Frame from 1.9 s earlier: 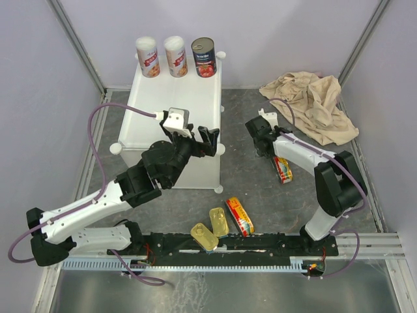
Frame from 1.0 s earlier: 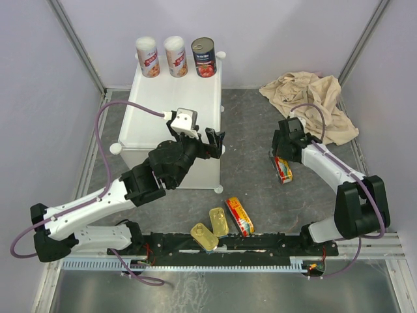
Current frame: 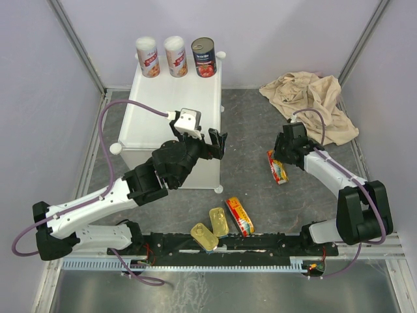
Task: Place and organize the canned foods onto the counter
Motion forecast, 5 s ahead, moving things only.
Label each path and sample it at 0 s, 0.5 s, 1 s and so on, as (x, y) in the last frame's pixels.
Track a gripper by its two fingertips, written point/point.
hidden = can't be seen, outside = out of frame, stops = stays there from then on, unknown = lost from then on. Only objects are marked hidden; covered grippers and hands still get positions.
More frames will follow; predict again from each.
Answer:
oval tin with gold lid and red-yellow label: (277, 167) (276, 170) (276, 175) (276, 175) (276, 175) (276, 175) (276, 175) (274, 174) (273, 173) (272, 161) (269, 138)
robot's left gripper: (202, 127)/(226, 132) (204, 128)/(228, 134) (204, 128)/(228, 134) (205, 129)/(229, 134) (205, 129)/(229, 135) (204, 128)/(228, 134) (203, 128)/(227, 134) (202, 128)/(226, 133) (196, 126)/(220, 130) (192, 125)/(218, 129) (191, 114)/(218, 116)
robot's right gripper: (272, 156)/(280, 158) (270, 157)/(277, 158) (268, 163)/(276, 163) (266, 162)/(284, 163) (268, 169)/(289, 170) (268, 173)/(289, 173) (266, 175)/(287, 175) (266, 173)/(284, 174) (264, 172)/(282, 172) (267, 167)/(286, 168) (263, 142)/(282, 142)

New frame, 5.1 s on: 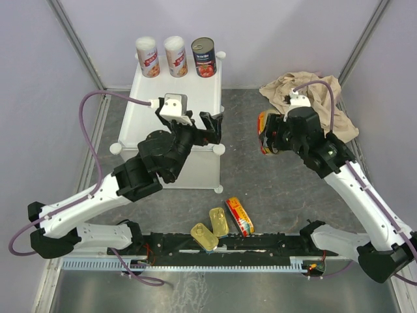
oval tin with gold lid and red-yellow label: (268, 132) (246, 117) (218, 111) (203, 109) (201, 109) (200, 109) (200, 109) (199, 109) (194, 109) (187, 109) (185, 108)
robot's left gripper: (192, 111)/(220, 114) (187, 95)/(214, 95) (180, 95)/(203, 92) (164, 97)/(188, 92) (159, 99)/(182, 93) (157, 99)/(181, 92) (161, 98)/(184, 92) (164, 99)/(187, 93) (162, 101)/(185, 96) (168, 102)/(191, 100) (168, 107)/(192, 106)
robot's right gripper: (261, 136)/(281, 136) (241, 122)/(261, 119) (209, 118)/(229, 112) (195, 116)/(214, 108) (190, 115)/(209, 107) (188, 115)/(211, 106) (205, 114)/(224, 107) (217, 110)/(221, 109) (206, 113)/(210, 112) (196, 110)/(200, 109) (210, 110)/(215, 109)

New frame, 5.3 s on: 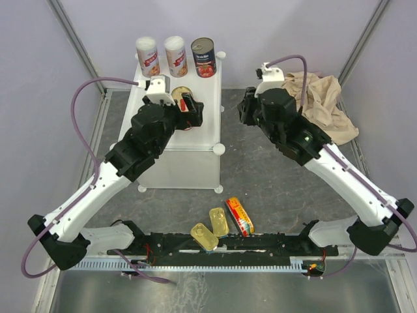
oval tin with gold lid and red-yellow label: (183, 108) (183, 107) (184, 107) (184, 107) (183, 107) (181, 106) (174, 103) (166, 100) (158, 96) (154, 92) (152, 91)
robot's left gripper: (176, 105)/(201, 104) (171, 106)/(199, 105) (168, 107)/(196, 105) (171, 109)/(199, 109) (171, 115)/(198, 115) (168, 116)/(191, 114) (160, 112)/(180, 109) (153, 109)/(172, 106) (146, 106)/(165, 102) (143, 102)/(161, 97) (142, 101)/(160, 96)
robot's right gripper: (238, 105)/(245, 104) (253, 115)/(260, 115) (254, 119)/(261, 119) (254, 120)/(262, 119) (253, 121)/(261, 120) (253, 122)/(260, 122) (251, 123)/(258, 122) (251, 123)/(258, 123) (251, 125)/(258, 125) (251, 130)/(258, 130) (251, 134)/(258, 134)

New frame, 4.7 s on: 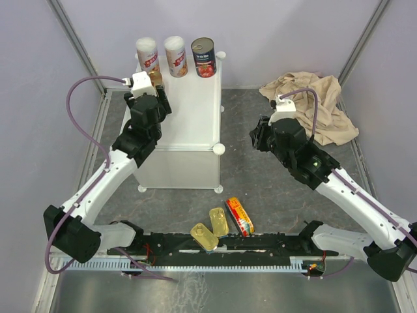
oval tin with gold lid and red-yellow label: (239, 217) (239, 217) (239, 217) (239, 217) (239, 217) (239, 217) (242, 216) (246, 215) (250, 213) (252, 196) (251, 164)
robot's right gripper: (251, 132)/(258, 131) (251, 136)/(258, 135) (251, 149)/(262, 148) (246, 166)/(263, 163) (236, 188)/(252, 182) (229, 202)/(245, 193) (232, 213)/(247, 204) (234, 213)/(244, 208) (240, 212)/(250, 207) (245, 203)/(256, 197) (248, 169)/(260, 163)

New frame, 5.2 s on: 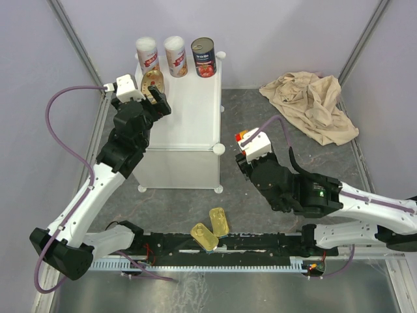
oval tin with gold lid and red-yellow label: (251, 149) (227, 128) (214, 124) (210, 124) (205, 126) (204, 126) (202, 126) (202, 125) (201, 125) (199, 123) (193, 120)
robot's left gripper: (140, 102)/(163, 94) (137, 102)/(160, 94) (134, 107)/(157, 99) (129, 110)/(151, 101) (128, 110)/(150, 100) (128, 110)/(150, 100) (129, 110)/(151, 101) (128, 110)/(151, 101) (127, 111)/(150, 102) (131, 111)/(153, 102) (139, 112)/(158, 109)
robot's right gripper: (241, 154)/(255, 147) (220, 136)/(232, 126) (200, 131)/(209, 120) (192, 128)/(200, 118) (186, 127)/(196, 116) (185, 125)/(199, 111) (211, 131)/(229, 117) (209, 150)/(225, 136) (212, 144)/(228, 131) (206, 141)/(216, 133) (203, 138)/(212, 131)

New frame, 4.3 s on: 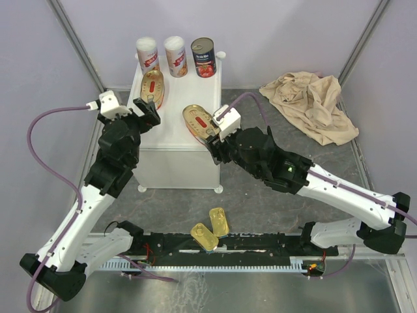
oval tin with gold lid and red-yellow label: (201, 125) (195, 121) (192, 119) (192, 119) (193, 117) (197, 111) (198, 104) (197, 101) (195, 97) (194, 94) (194, 93)
robot's left gripper: (129, 111)/(151, 102) (138, 111)/(158, 105) (153, 117)/(167, 116) (163, 122)/(173, 122) (171, 122)/(180, 123) (179, 118)/(189, 119) (182, 116)/(192, 116) (180, 112)/(190, 112) (181, 111)/(192, 111) stops
robot's right gripper: (206, 143)/(220, 132) (203, 138)/(211, 132) (208, 133)/(219, 126) (214, 126)/(225, 120) (212, 125)/(223, 120) (210, 125)/(221, 120) (214, 116)/(225, 112) (211, 113)/(222, 109) (207, 111)/(218, 107) (204, 109)/(215, 104) (207, 105)/(218, 101)

